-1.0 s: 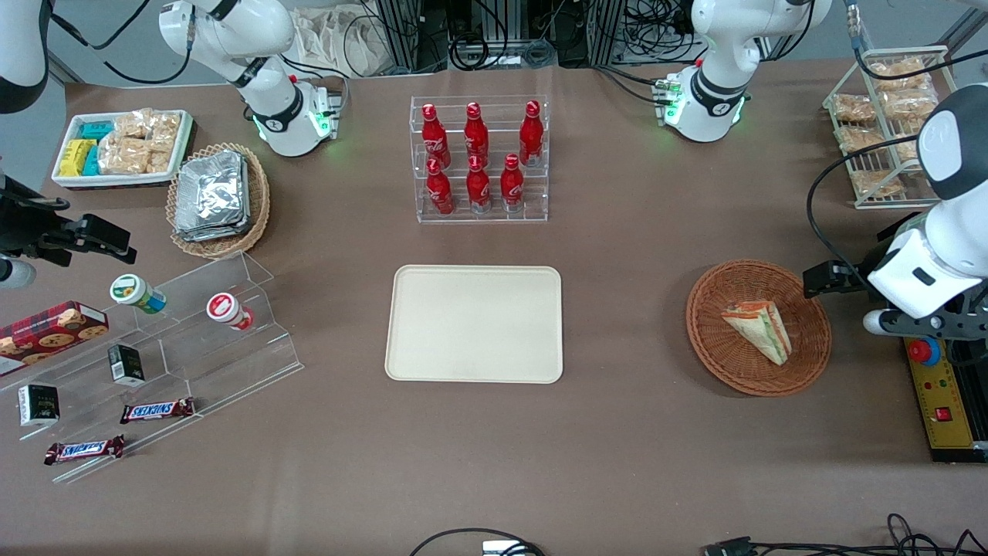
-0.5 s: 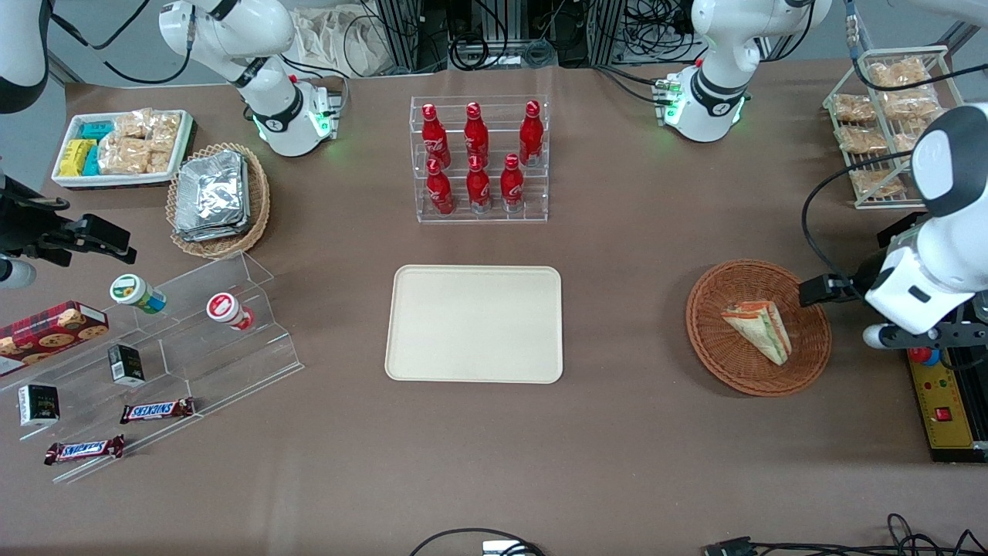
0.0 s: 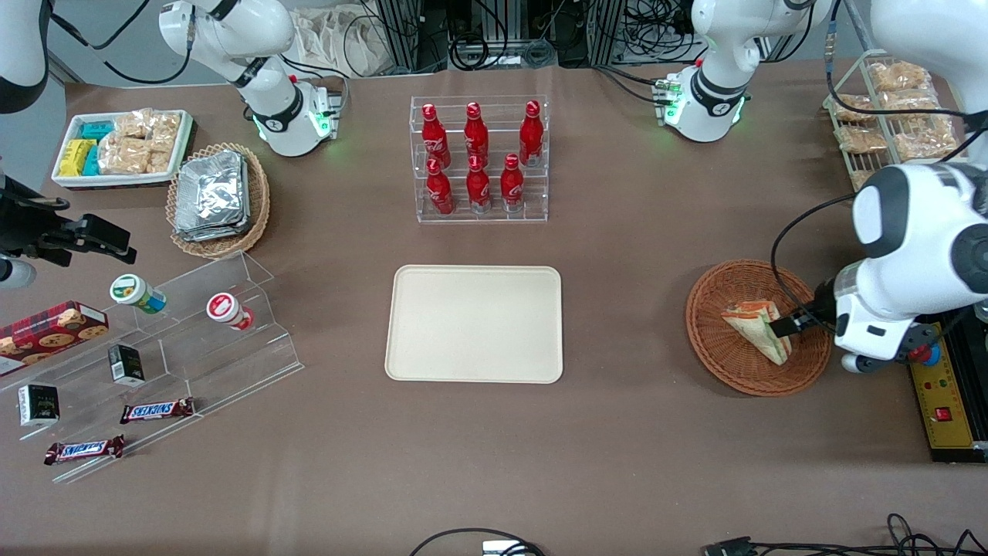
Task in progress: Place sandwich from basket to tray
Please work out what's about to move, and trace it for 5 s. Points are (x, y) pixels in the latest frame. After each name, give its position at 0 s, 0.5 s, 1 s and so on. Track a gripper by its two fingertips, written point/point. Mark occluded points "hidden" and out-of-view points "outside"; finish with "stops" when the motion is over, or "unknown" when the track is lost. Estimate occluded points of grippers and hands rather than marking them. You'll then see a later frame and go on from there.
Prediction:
wrapped triangular sandwich: (760, 329) (760, 330) (760, 331) (756, 332) (690, 335) (624, 338) (571, 341) (548, 339) (531, 338) stops
right gripper: (835, 341)/(852, 329) (811, 341)/(827, 329) (786, 341)/(802, 329) (759, 341)/(774, 329) (688, 343)/(706, 334) (618, 345)/(637, 339) (563, 349)/(583, 344) (539, 348)/(560, 343) (524, 347)/(549, 342) (578, 328)/(604, 323) (641, 304)/(665, 301)

